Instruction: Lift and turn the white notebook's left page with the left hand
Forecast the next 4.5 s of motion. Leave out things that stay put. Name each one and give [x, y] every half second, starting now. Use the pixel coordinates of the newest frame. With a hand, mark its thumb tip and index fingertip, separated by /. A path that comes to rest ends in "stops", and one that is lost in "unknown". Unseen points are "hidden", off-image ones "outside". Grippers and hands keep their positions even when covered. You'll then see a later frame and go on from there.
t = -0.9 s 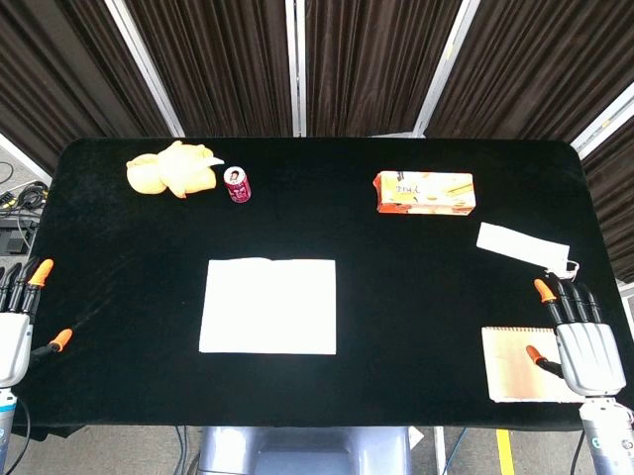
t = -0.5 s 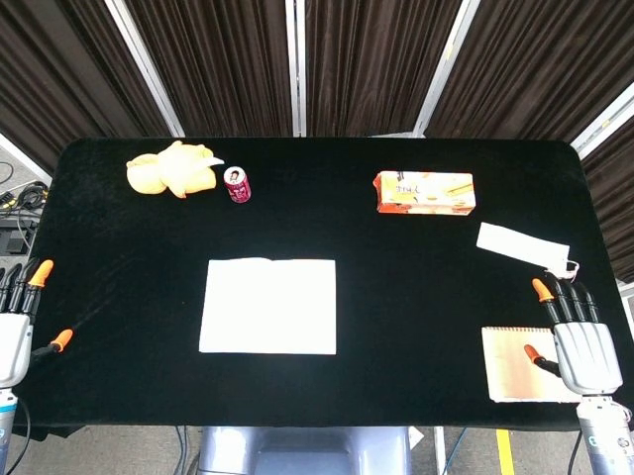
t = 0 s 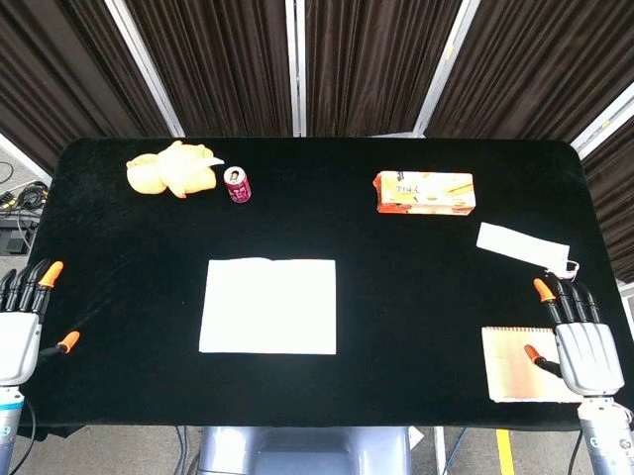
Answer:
white notebook: [269, 307] [269, 307] [269, 307] [269, 307] [269, 307] [269, 305] [270, 303] [284, 302] [296, 303] [301, 306]
left robot hand: [77, 333]/[60, 263] [99, 341]/[92, 272] [170, 341]/[186, 290] [208, 352]/[229, 301] [217, 354]/[240, 307] [221, 348]/[243, 302] [227, 343]/[251, 300] [246, 329]/[269, 284] [269, 318]/[293, 273] [287, 317]/[311, 269]

